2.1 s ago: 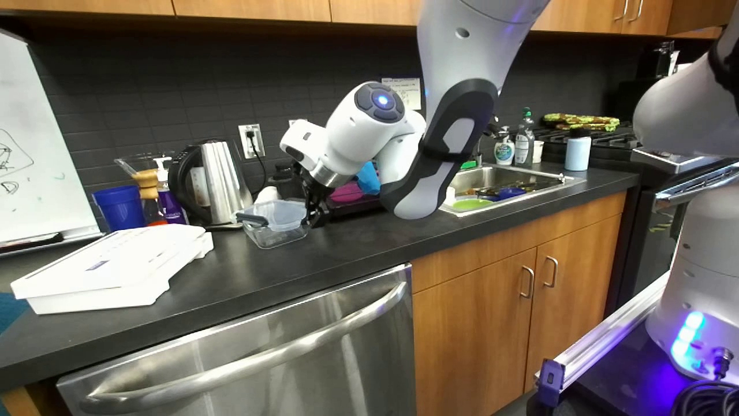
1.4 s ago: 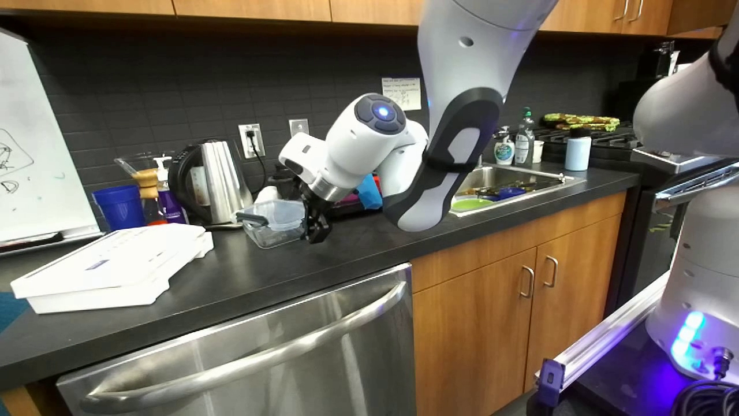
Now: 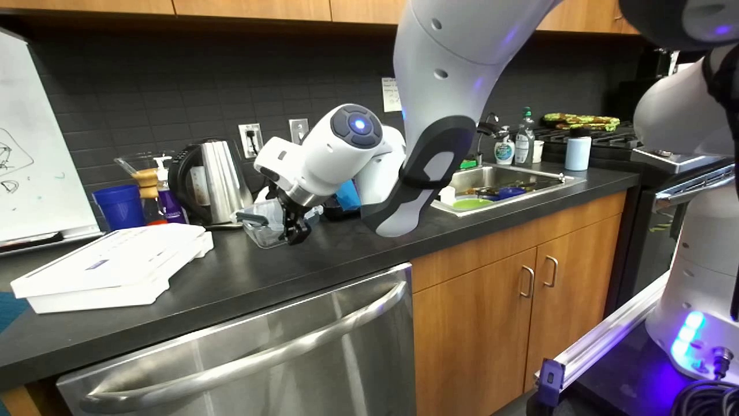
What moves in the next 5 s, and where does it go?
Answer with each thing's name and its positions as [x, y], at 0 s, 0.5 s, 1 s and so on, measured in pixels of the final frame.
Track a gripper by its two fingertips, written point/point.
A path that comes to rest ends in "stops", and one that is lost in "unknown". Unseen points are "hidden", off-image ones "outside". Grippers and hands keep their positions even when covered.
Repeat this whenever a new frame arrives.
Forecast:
grey plastic strainer with handle: [275, 215] [275, 215] [275, 215] [275, 215] [273, 214] [271, 212] [269, 211] [267, 209] [266, 203] [267, 206] [267, 215]
gripper: [269, 199]/[282, 235] [272, 204]/[286, 240] [267, 205]/[282, 240] [266, 204]/[282, 238] [268, 204]/[283, 233] [272, 216]/[279, 229] [270, 213]/[276, 226] [268, 209]/[274, 222] [262, 199]/[269, 212] [264, 203]/[271, 216] [265, 215]/[271, 226]

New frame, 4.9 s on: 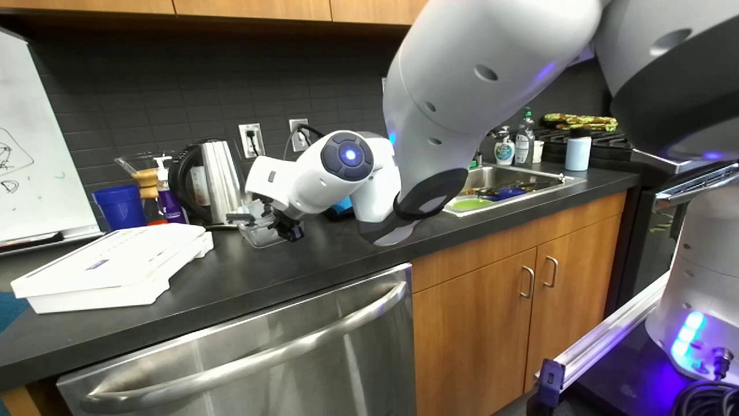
grey plastic strainer with handle: [267, 214] [268, 220] [268, 220] [265, 218] [263, 209] [263, 196] [264, 184] [265, 171] [286, 128] [311, 123] [331, 129]
gripper: [265, 215]/[271, 225] [262, 215]/[276, 240] [262, 216]/[276, 241] [262, 221]/[269, 232] [260, 213]/[265, 222] [254, 185]/[257, 191] [253, 165]/[254, 170] [263, 158]/[265, 164] [287, 113]/[288, 119] [316, 109]/[317, 115] [336, 118]/[337, 123]

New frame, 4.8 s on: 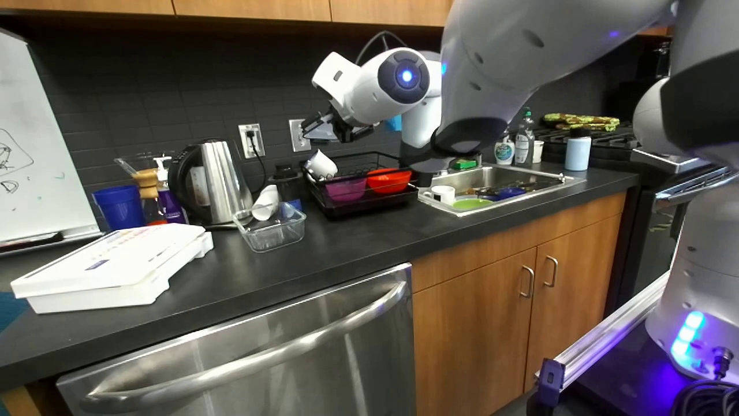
grey plastic strainer with handle: [326, 125] [338, 136] [333, 161] [331, 162] [337, 158] [344, 164] [348, 174] stops
gripper: [329, 115]/[330, 120] [341, 123]/[342, 128] [331, 151]/[333, 155] [331, 150]/[332, 155] [341, 142]/[343, 147] [348, 137]/[352, 148] [345, 138]/[358, 165] [346, 131]/[362, 161] [367, 155]/[389, 181] [400, 206]/[431, 227] [414, 231]/[449, 251]

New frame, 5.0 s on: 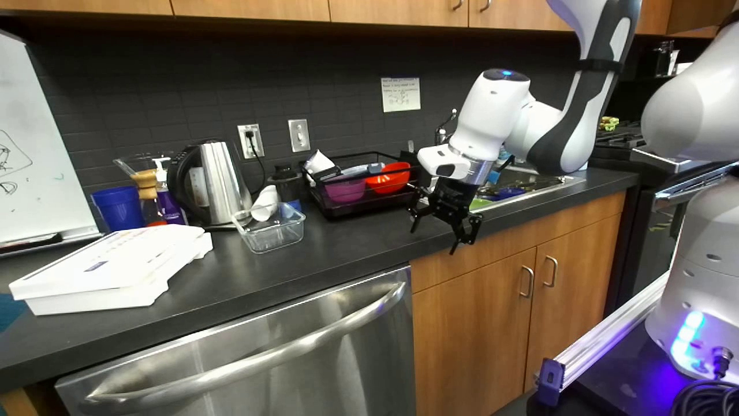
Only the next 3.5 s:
gripper: [414, 231]/[449, 251] [415, 237]/[451, 255] [421, 239]/[459, 257] [434, 244]/[472, 259] [437, 245]/[475, 258] [446, 251]/[484, 263] [448, 256]/[487, 269] [437, 254]/[479, 271]

